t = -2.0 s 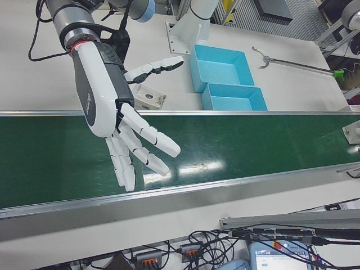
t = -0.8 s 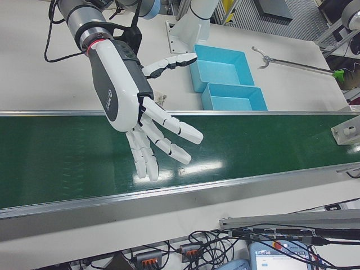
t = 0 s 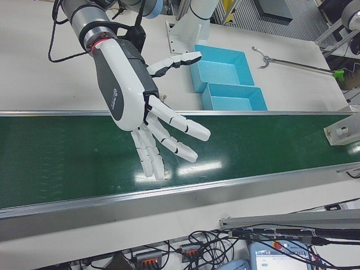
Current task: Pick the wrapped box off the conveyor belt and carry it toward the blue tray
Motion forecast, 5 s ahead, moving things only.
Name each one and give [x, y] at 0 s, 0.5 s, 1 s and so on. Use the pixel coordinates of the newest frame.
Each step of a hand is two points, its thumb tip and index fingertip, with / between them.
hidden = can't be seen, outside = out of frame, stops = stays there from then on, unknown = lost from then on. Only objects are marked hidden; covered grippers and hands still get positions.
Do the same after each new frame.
wrapped white box: [347, 129] [343, 129] [338, 129] [334, 129] [329, 129] [324, 130] [319, 130] [313, 130] [307, 130] [301, 130] [292, 130]
white five-fingered robot hand: [200, 55]/[208, 136] [190, 54]/[192, 137] [192, 55]/[194, 137] [197, 57]/[201, 137] [202, 60]/[208, 138] [209, 67]/[217, 145] [216, 74]/[226, 152] [220, 86]/[229, 159] [221, 100]/[229, 167] [228, 99]/[242, 162] [239, 97]/[254, 151]

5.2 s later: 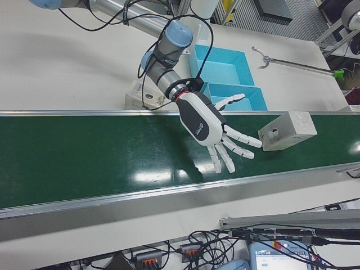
wrapped white box: [288, 130] [280, 131] [272, 131] [265, 132] [257, 131] [250, 131] [249, 125] [258, 108] [268, 92] [279, 70] [290, 48]
white five-fingered robot hand: [244, 96]/[260, 145] [245, 99]/[260, 147] [245, 102]/[260, 150] [246, 104]/[259, 152] [247, 103]/[260, 150] [248, 102]/[261, 149] [251, 97]/[264, 142] [259, 85]/[270, 126] [267, 72]/[277, 110] [277, 50]/[287, 87] [286, 27]/[298, 64]

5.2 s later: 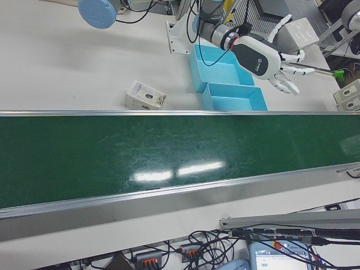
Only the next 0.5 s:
wrapped white box: [295, 37] [255, 86]
white five-fingered robot hand: [291, 16]/[303, 52] [290, 20]/[317, 57]

